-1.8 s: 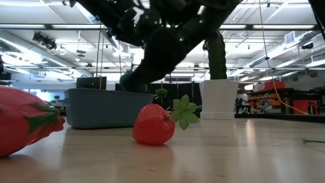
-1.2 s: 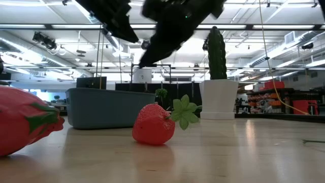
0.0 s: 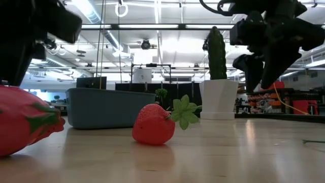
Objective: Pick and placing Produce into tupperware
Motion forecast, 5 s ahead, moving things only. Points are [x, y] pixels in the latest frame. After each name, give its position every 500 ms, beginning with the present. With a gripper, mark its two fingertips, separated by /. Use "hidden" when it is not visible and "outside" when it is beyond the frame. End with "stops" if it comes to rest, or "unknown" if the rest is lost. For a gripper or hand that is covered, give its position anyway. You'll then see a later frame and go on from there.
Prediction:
small pink toy fruit: hidden hidden hidden [42, 91] [90, 79] hidden hidden hidden hidden hidden hidden
robot's left gripper: [14, 85]/[9, 80] [7, 113]/outside outside [20, 111]/[16, 111] [105, 71]/[104, 70] [102, 99]/[95, 99] [119, 73]/[113, 66] [129, 52]/[125, 40] [127, 42]/[125, 26] [131, 38]/[129, 21] [132, 37]/[129, 20]
robot's right gripper: [263, 88]/[249, 92] [261, 87]/[247, 91] [260, 87]/[247, 91] [260, 87]/[247, 91] [260, 87]/[248, 91] [255, 85]/[243, 89] [297, 70]/[275, 82] outside outside outside outside

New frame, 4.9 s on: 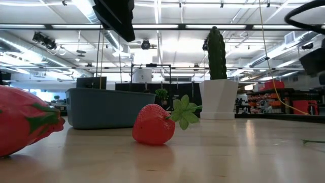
pink toy dragon fruit: [10, 121] [10, 121] [10, 121] [10, 121] [10, 121] [10, 121] [10, 121] [10, 121] [11, 121] [17, 122] [28, 123]
robot's left gripper: [132, 38]/[129, 21] [128, 7]/outside outside outside outside outside outside [18, 12]/outside [4, 72]/outside [5, 123]/outside [23, 124]/outside
robot's right gripper: outside [280, 96]/[276, 97] [167, 44]/[168, 47] [116, 78]/[119, 79] [120, 79]/[124, 81] [227, 28]/[225, 34] [265, 44]/[263, 49] [259, 42]/[257, 47] stops

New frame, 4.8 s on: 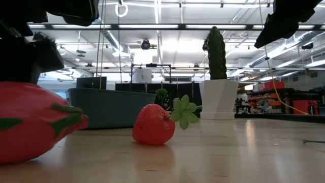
pink toy dragon fruit: [24, 123] [39, 122] [50, 120] [61, 84] [94, 58] hidden hidden hidden hidden hidden hidden
robot's left gripper: [16, 125]/outside [39, 128]/outside [70, 124]/[39, 113] [78, 100]/[48, 81] [111, 47]/[105, 46] [103, 92]/[98, 95] [96, 101]/[89, 107] [111, 56]/[109, 49] outside [133, 59]/[120, 48] [184, 48]/[177, 37]
robot's right gripper: [258, 42]/[256, 47] [258, 42]/[256, 46] [258, 42]/[256, 46] [258, 42]/[256, 46] [258, 42]/[256, 46] [258, 42]/[256, 46] [258, 42]/[256, 46] [258, 42]/[256, 46] [282, 24]/[274, 35] outside outside/[320, 58]

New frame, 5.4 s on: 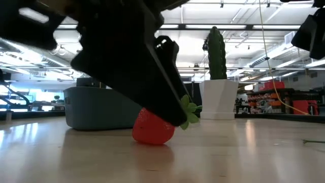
red toy strawberry with leaf: [161, 122] [152, 94] [143, 65] [137, 70] [132, 84] [129, 93] stops
small red fruit with green stem: [320, 141] [320, 141] [320, 141] [320, 141] [320, 141] [319, 141] [318, 141] [317, 122] [206, 60] hidden hidden
robot's left gripper: [190, 108]/[181, 114] [194, 112]/[194, 113] [172, 59]/[172, 59] [141, 86]/[141, 86] [139, 88]/[140, 93] [157, 51]/[161, 52] [179, 2]/outside outside outside outside outside
robot's right gripper: outside/[316, 56] outside/[315, 56] outside/[315, 56] outside/[311, 56] outside outside outside outside [176, 50]/[176, 51] [126, 67]/[127, 67] [124, 83]/[127, 84]

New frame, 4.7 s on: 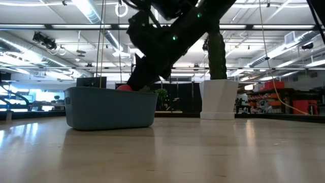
robot's left gripper: outside outside outside outside outside outside outside [85, 15]/[84, 14] [85, 30]/[84, 29] [82, 53]/[82, 53] [80, 64]/[79, 64]
robot's right gripper: [125, 88]/[126, 89] [123, 65]/[127, 68] [207, 0]/[203, 8] outside/[270, 3] outside outside outside/[281, 7] [280, 26]/[268, 36] [280, 27]/[268, 37] [280, 30]/[268, 39] [280, 30]/[268, 41]

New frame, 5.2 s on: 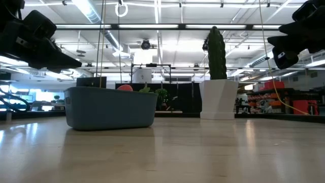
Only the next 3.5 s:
robot's left gripper: [80, 64]/[79, 64] [79, 57]/[78, 55] [77, 37]/[76, 36] [75, 34]/[74, 33] stops

